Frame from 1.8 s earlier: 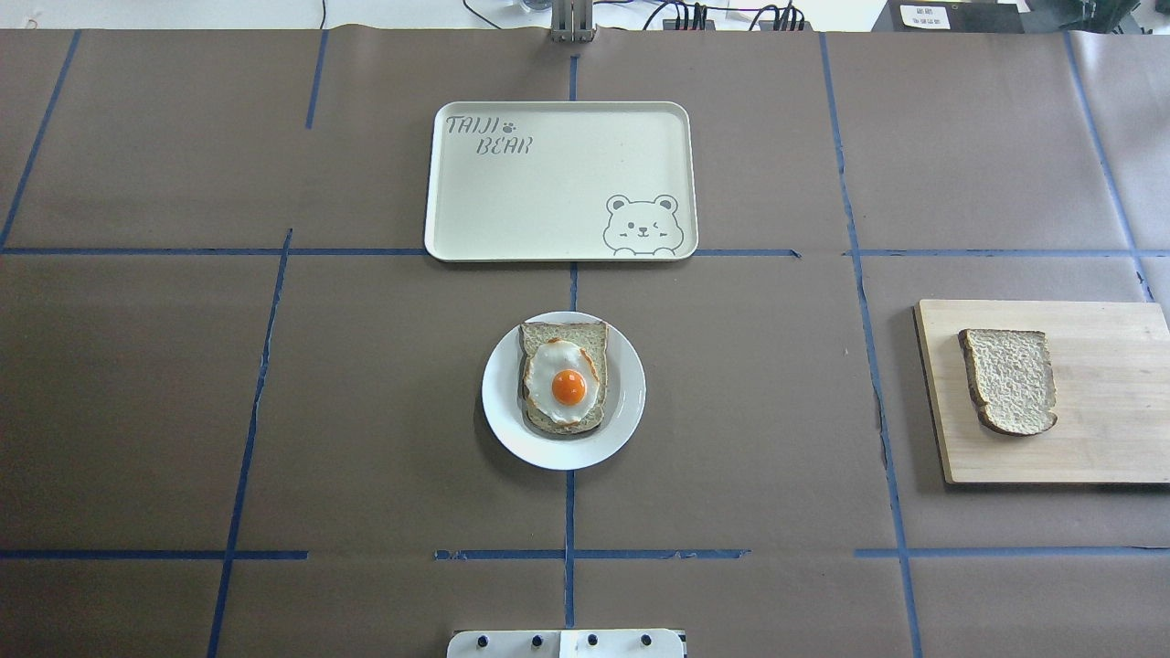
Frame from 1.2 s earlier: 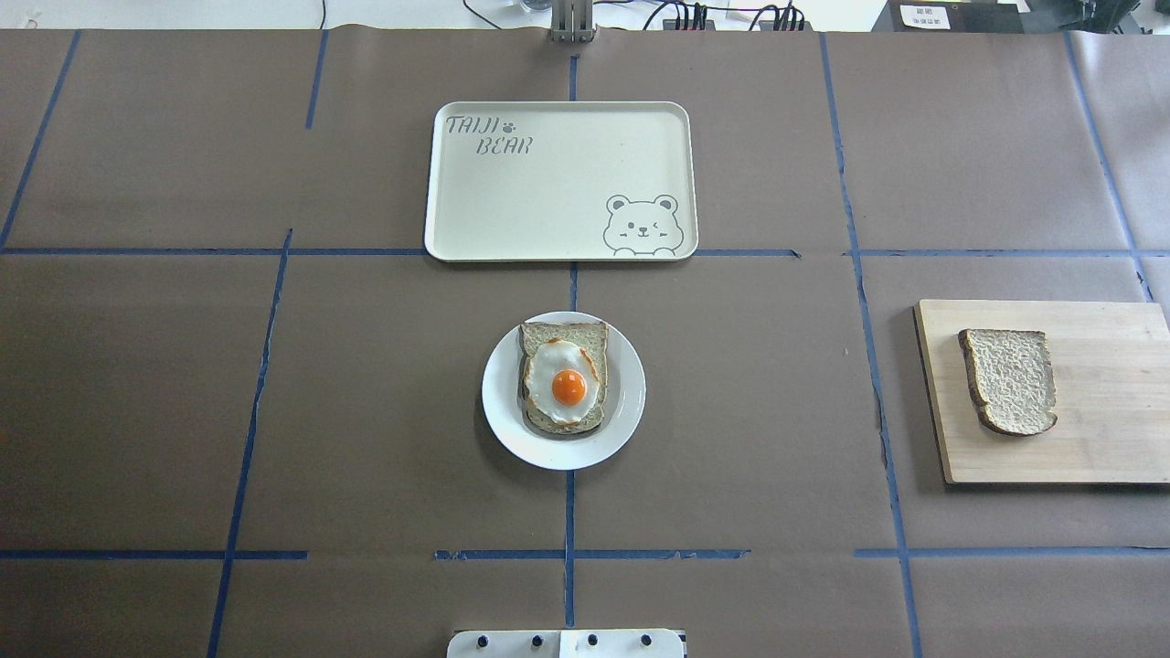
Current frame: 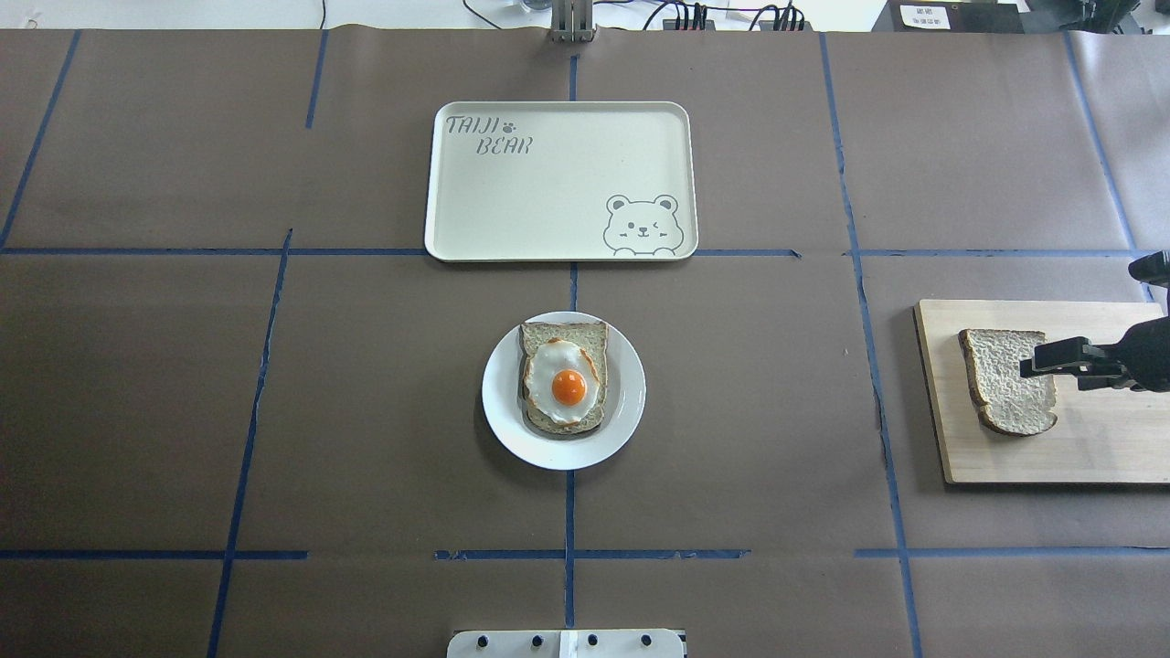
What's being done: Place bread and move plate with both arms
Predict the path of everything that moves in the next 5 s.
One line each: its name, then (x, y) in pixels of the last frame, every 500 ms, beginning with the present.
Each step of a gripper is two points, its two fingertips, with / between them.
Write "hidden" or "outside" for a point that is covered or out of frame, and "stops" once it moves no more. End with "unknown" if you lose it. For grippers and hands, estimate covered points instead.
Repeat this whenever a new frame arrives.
plain bread slice: (1009, 380) (1008, 380) (1008, 380) (1004, 380) (994, 381) (971, 381) (915, 359) (822, 331) (706, 343) (590, 354) (566, 362)
robot's right gripper: (1025, 370)/(1079, 382) (1026, 394)/(1073, 403) (1023, 400)/(1063, 408) (1035, 403)/(1043, 405) (1040, 403)/(1042, 403) (1019, 400)/(1021, 400) (974, 377)/(976, 377) (845, 318)/(847, 319) (671, 322)/(673, 323) (611, 368)/(613, 369) (592, 376)/(594, 377)

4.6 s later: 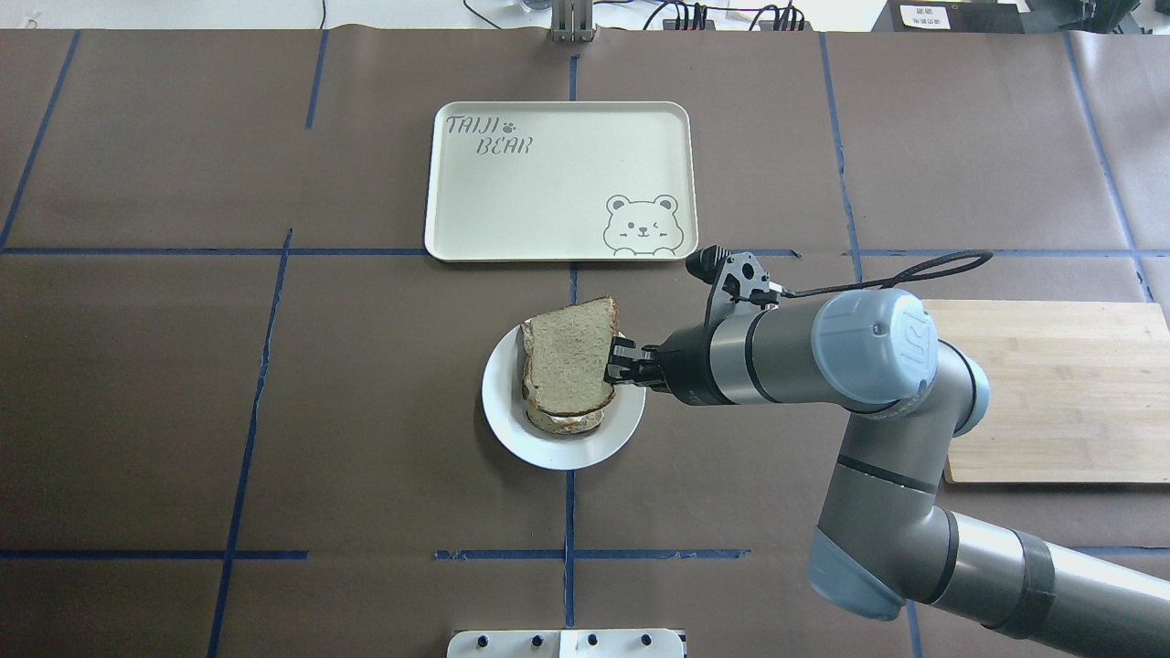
robot's left gripper: outside outside outside outside outside outside outside outside outside (123, 294)/(179, 294) (315, 359)/(371, 343)
robot's right gripper: (609, 373)/(611, 373) (590, 376)/(592, 377) (598, 389)/(599, 390) (603, 393)/(604, 393) (599, 383)/(617, 389) (621, 345)/(680, 363) (752, 273)/(817, 280) (1002, 254)/(1063, 242) outside outside outside

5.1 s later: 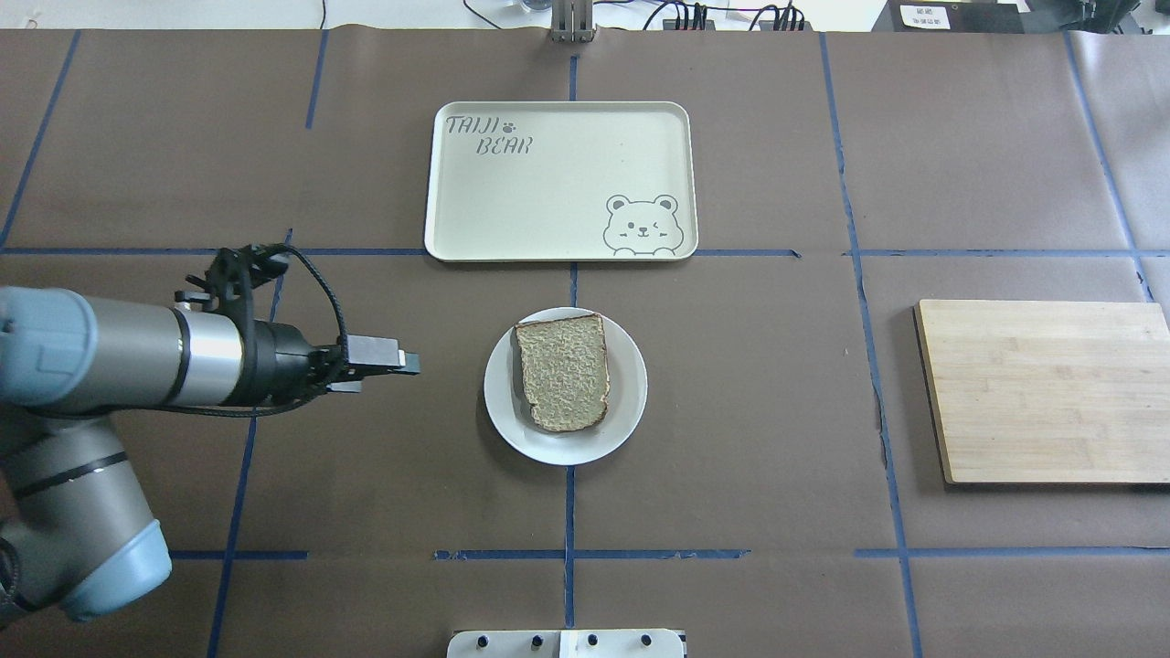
plain bread slice: (563, 373) (563, 373) (563, 373) (563, 373) (566, 373) (572, 371) (582, 374) (588, 350) (583, 272) (578, 176) (570, 143)
white round plate: (565, 386) (565, 386) (565, 386) (565, 386) (567, 386) (573, 384) (579, 382) (580, 359) (575, 283) (568, 189) (559, 157)
bread slice with fried egg: (561, 375) (561, 375) (561, 375) (562, 375) (564, 374) (569, 372) (575, 371) (576, 346) (569, 271) (560, 179) (550, 149)
robot's left gripper: (359, 373)/(414, 357) (443, 393)/(488, 375) (473, 400)/(516, 382) (492, 401)/(523, 387) (501, 397)/(518, 389) (506, 397)/(518, 391) (516, 392)/(519, 390) (520, 370)/(522, 369) (518, 298)/(519, 296) (518, 202)/(519, 199) (518, 185)/(518, 182)

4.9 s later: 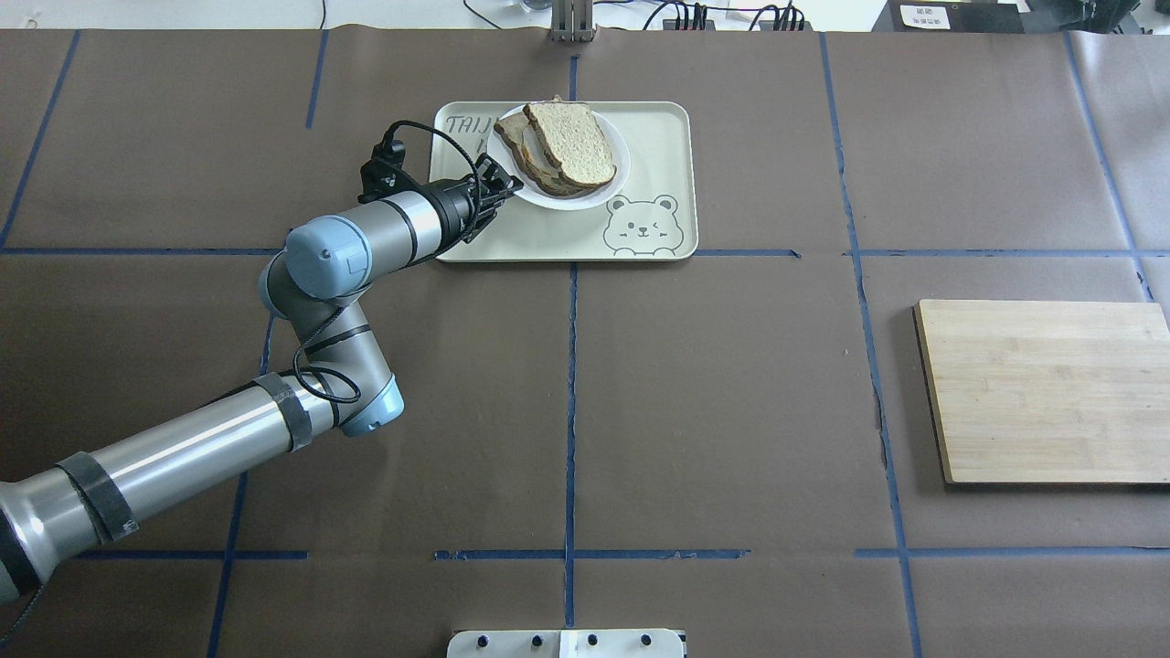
robot's left gripper: (517, 184)/(518, 182) (516, 192)/(521, 180) (484, 222)/(513, 180) (426, 249)/(481, 219) (290, 260)/(366, 265) (68, 250)/(147, 277) outside outside outside stops

